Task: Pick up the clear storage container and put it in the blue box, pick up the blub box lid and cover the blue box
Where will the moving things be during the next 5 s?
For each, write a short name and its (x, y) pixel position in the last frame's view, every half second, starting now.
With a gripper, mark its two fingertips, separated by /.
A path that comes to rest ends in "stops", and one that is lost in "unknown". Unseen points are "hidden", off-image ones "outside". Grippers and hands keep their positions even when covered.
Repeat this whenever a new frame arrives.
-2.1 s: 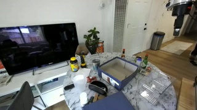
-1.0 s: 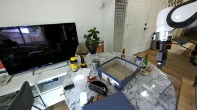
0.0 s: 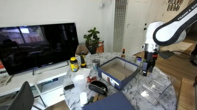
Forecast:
clear storage container: (155, 87) (155, 87) (156, 87) (157, 85) (161, 83) (162, 74) (154, 65) (138, 63) (123, 61) (120, 65) (120, 68)
gripper: (150, 72)/(145, 76) (148, 79)/(143, 84) (146, 84)/(142, 87) (143, 86)/(143, 87) (145, 85)/(144, 85) (150, 78)/(149, 78) (138, 65)/(138, 65) (122, 61)/(121, 62) (111, 61)/(111, 62) (110, 66)/(109, 66) (111, 70)/(110, 70)

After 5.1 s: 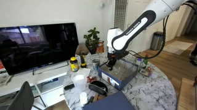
gripper: (111, 70)/(111, 70) (113, 64)/(109, 66) (126, 69)/(120, 73) (141, 85)/(137, 90) (140, 86)/(136, 91) (136, 90)/(134, 94) (130, 94)/(129, 98) (127, 96)/(126, 98) (124, 96)/(122, 97) (122, 96)/(120, 96) (122, 97)/(120, 97)

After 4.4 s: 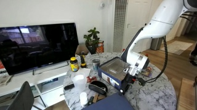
blue box lid: (111, 108) (112, 109) (113, 109) (113, 109) (113, 109) (114, 109) (116, 109) (121, 108) (129, 108) (138, 105) (138, 96)
gripper: (122, 96)/(120, 96) (122, 96)/(120, 96) (122, 97)/(120, 97) (123, 97)/(121, 97) (120, 100)/(118, 101) (118, 101)/(117, 101) (119, 100)/(118, 99) (122, 96)/(122, 96) (127, 95)/(127, 95) (132, 88)/(132, 88) (134, 72)/(134, 72)

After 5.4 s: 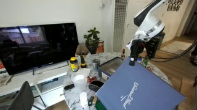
blue box lid: (136, 92) (129, 61) (126, 56) (123, 53) (122, 53) (121, 53) (121, 52) (120, 52) stops
gripper: (131, 67)/(131, 67) (126, 37)/(126, 37) (121, 34)/(121, 34) (119, 34)/(119, 34) (118, 35)/(118, 35) (117, 36)/(117, 36) (117, 36)/(117, 36) stops

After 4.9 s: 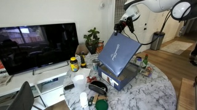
blue box lid: (119, 52) (119, 55) (118, 61) (118, 61) stops
gripper: (115, 36)/(115, 36) (117, 38)/(115, 36) (118, 39)/(115, 33) (118, 39)/(115, 33) (118, 39)/(115, 34) (119, 33)/(117, 31) (118, 39)/(114, 38) (119, 40)/(115, 38) (121, 38)/(118, 36) (123, 43)/(120, 42) (121, 47)/(119, 47)

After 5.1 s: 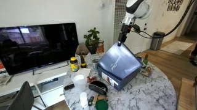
blue box lid: (119, 62) (122, 57) (124, 55) (127, 53) (125, 54) (123, 53) (123, 54) (124, 57) (123, 58) (120, 60) (117, 65)
gripper: (121, 47)/(119, 46) (122, 42)/(122, 41) (126, 36)/(126, 36) (127, 34)/(127, 34) (124, 36)/(124, 36) (123, 33)/(123, 33) (122, 37)/(122, 37) (123, 42)/(123, 42) (125, 43)/(124, 43) (127, 46)/(125, 45) (129, 47)/(126, 47)

